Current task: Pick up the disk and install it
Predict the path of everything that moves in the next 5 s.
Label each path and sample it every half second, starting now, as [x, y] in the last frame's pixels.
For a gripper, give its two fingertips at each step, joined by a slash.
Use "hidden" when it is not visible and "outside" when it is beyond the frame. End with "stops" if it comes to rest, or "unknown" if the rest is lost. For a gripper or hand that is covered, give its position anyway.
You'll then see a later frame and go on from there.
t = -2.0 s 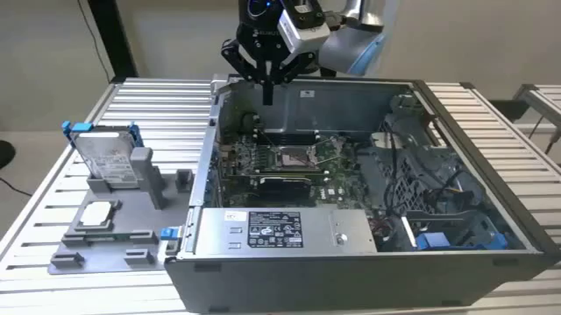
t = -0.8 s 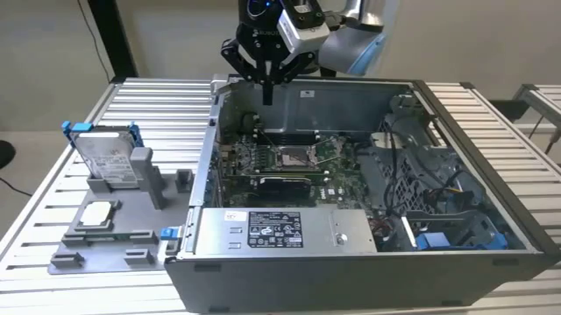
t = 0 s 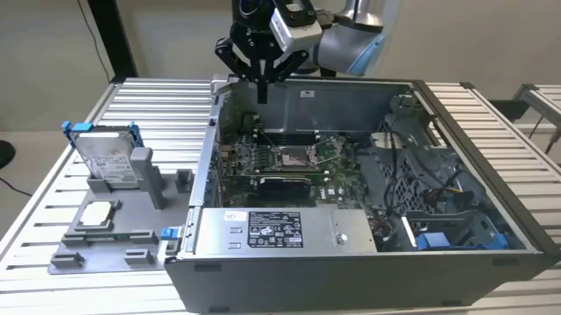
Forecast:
gripper: [264, 100]/[264, 100] [259, 98]/[259, 98] [251, 97]/[251, 97] [239, 97]/[239, 97] [227, 97]/[227, 97] [217, 97]/[217, 97] [205, 97]/[205, 97] [194, 97]/[194, 97] [185, 97]/[185, 97] [176, 97]/[176, 97] [168, 97]/[168, 97]

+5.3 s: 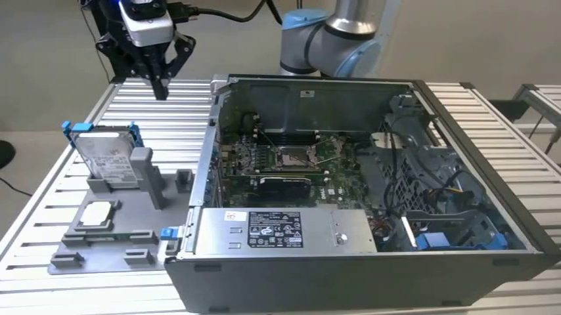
gripper: [164, 96]/[164, 96] [155, 94]/[155, 94] [145, 93]/[145, 93] [134, 93]/[134, 93] [125, 93]/[125, 93] [114, 93]/[114, 93] [102, 94]/[102, 94] [89, 94]/[89, 94] [77, 94]/[77, 94] [70, 95]/[70, 95] [67, 96]/[67, 96]

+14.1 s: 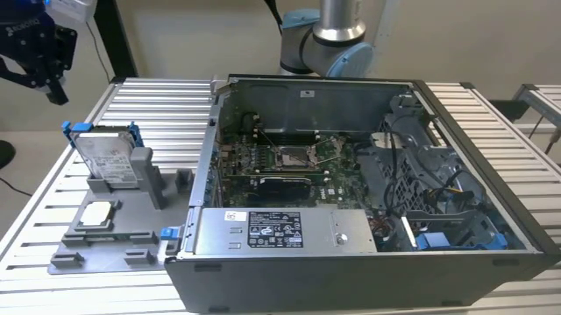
gripper: [59, 100]/[59, 100] [60, 101]/[60, 101] [59, 101]/[59, 101] [60, 101]/[60, 101] [60, 101]/[60, 101] [60, 101]/[60, 101] [59, 101]/[59, 101] [59, 101]/[59, 101] [65, 79]/[44, 112] stops

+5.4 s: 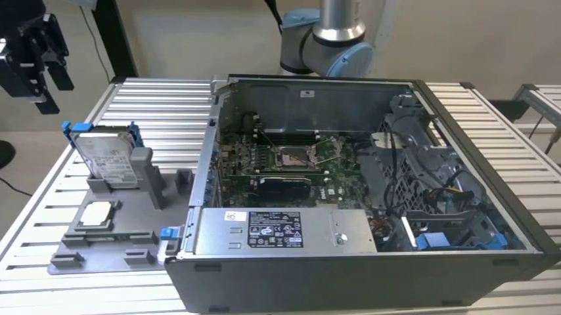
gripper: [65, 79]/[44, 112] [67, 81]/[45, 115] [71, 86]/[49, 120] [75, 91]/[53, 125] [78, 96]/[57, 130] [80, 101]/[60, 135] [82, 105]/[62, 139] [85, 109]/[66, 143] [88, 112]/[69, 146] [90, 115]/[71, 149] [92, 118]/[73, 152]

